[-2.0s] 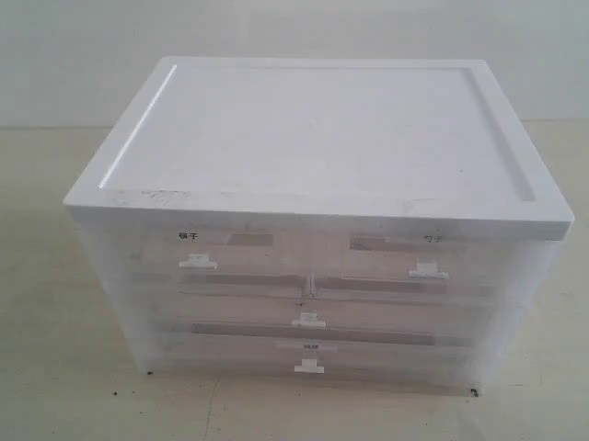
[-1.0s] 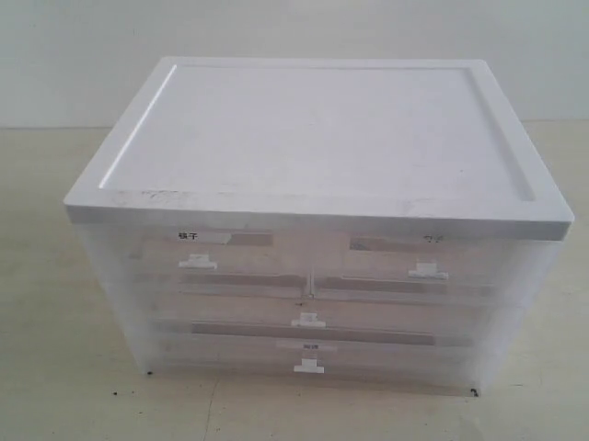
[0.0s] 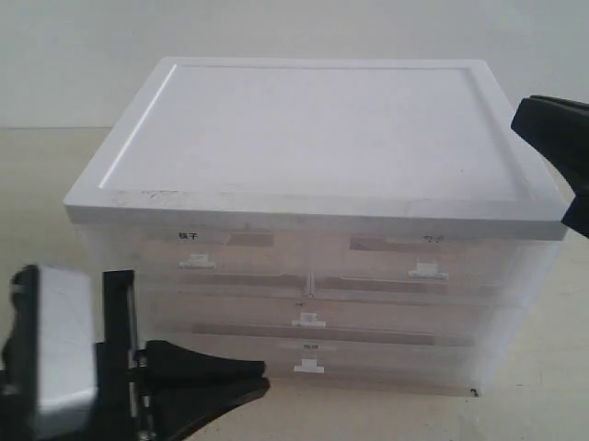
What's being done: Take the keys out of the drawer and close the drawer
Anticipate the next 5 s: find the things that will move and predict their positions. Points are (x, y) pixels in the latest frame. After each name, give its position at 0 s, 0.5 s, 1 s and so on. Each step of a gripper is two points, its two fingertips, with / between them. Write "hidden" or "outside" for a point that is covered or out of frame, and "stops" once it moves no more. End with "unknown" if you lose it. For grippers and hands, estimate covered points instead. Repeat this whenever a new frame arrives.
wide translucent drawer: (313, 280) (313, 280) (313, 280) (313, 280) (313, 287) (312, 331) (311, 375) (311, 375) (311, 375) (310, 373) (307, 368)
robot's left gripper: (259, 376)/(260, 383) (341, 359)/(346, 413) (294, 316)/(297, 361) (314, 312)/(314, 350) (312, 320)/(312, 326) (305, 397)/(305, 403) outside (353, 414)/outside (309, 283)/(362, 338) (326, 312)/(382, 368) (320, 311)/(381, 364)
robot's right gripper: (517, 109)/(517, 109) (514, 109)/(514, 109) (511, 113)/(511, 113) (508, 118)/(508, 118) (506, 120)/(506, 120) (508, 124)/(508, 124) stops

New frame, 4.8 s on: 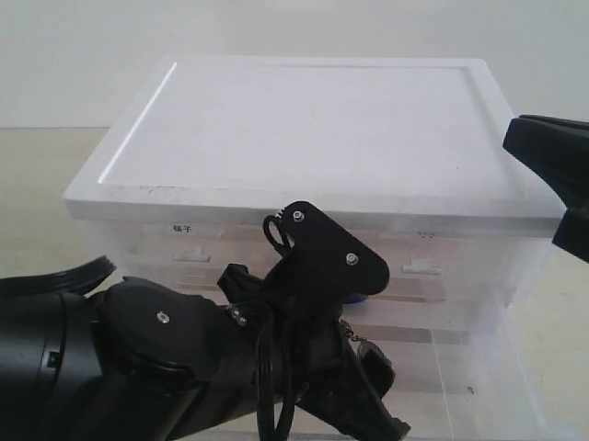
bunch of keys with blue fob: (336, 335) (328, 327) (321, 319) (325, 314) (331, 314) (333, 314) (335, 314) (335, 312) (336, 309) (340, 309) (344, 311)
wide translucent drawer: (308, 371) (304, 362) (301, 353) (299, 349) stops
white plastic drawer cabinet: (315, 220) (311, 215) (307, 210) stops
robot's left gripper: (322, 310)/(381, 365) (306, 284)/(380, 337) (277, 290)/(347, 333) (343, 322)/(347, 325) (321, 284)/(386, 340) (301, 300)/(370, 340) (351, 331)/(358, 336) (370, 310)/(385, 322) (311, 298)/(382, 339) (340, 303)/(395, 336) (372, 309)/(387, 320)

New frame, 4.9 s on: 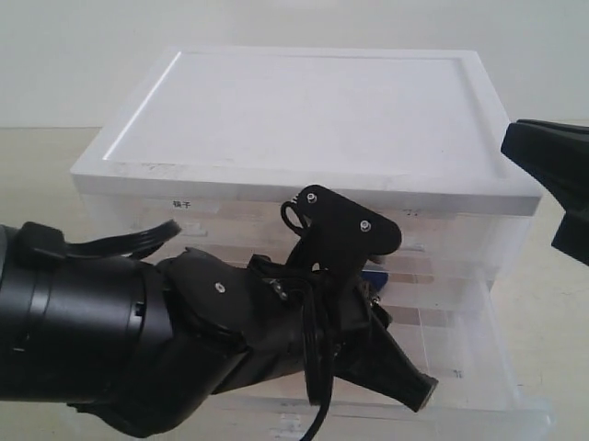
bunch of keys with blue fob: (344, 311) hidden hidden hidden hidden (359, 408) (379, 428) (379, 428) (379, 428) hidden (369, 425)
wide translucent drawer: (300, 345) (300, 345) (300, 345) (301, 340) (302, 324) (304, 298) (305, 283) (304, 276) (303, 256) stops
robot's left gripper: (368, 311)/(386, 324) (406, 271)/(420, 283) outside outside (370, 416)/(374, 424) (358, 353)/(361, 359) (426, 436)/outside (324, 328)/(327, 333) (330, 342)/(333, 347) outside (409, 436)/outside

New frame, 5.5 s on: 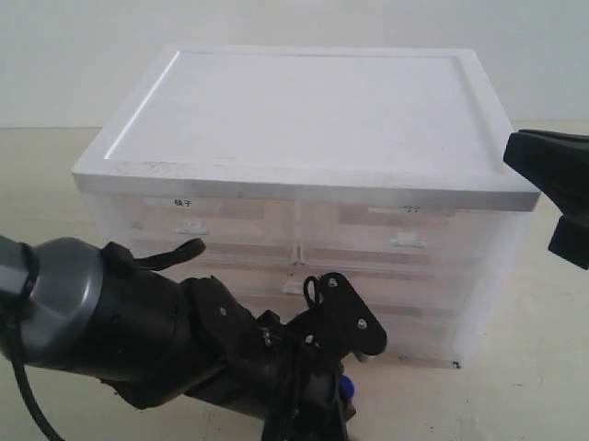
bunch of keys with blue fob: (313, 406) hidden hidden (306, 379) stops
robot's left gripper: (347, 410)/(350, 414) (355, 403)/(357, 408) outside (279, 377)/(281, 381) (309, 388)/(312, 394) (141, 329)/(143, 337) (8, 377)/(7, 387) outside outside outside (24, 345)/(26, 352)
robot's right gripper: (507, 142)/(507, 142) (507, 142)/(507, 142) (507, 142)/(507, 142) (507, 142)/(507, 142) (506, 145)/(506, 145) (514, 137)/(514, 137) outside outside stops

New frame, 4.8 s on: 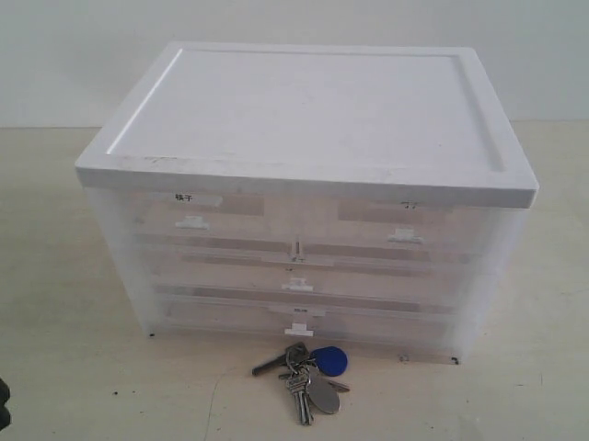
robot's left gripper: (8, 394)/(8, 405) outside outside outside outside stops

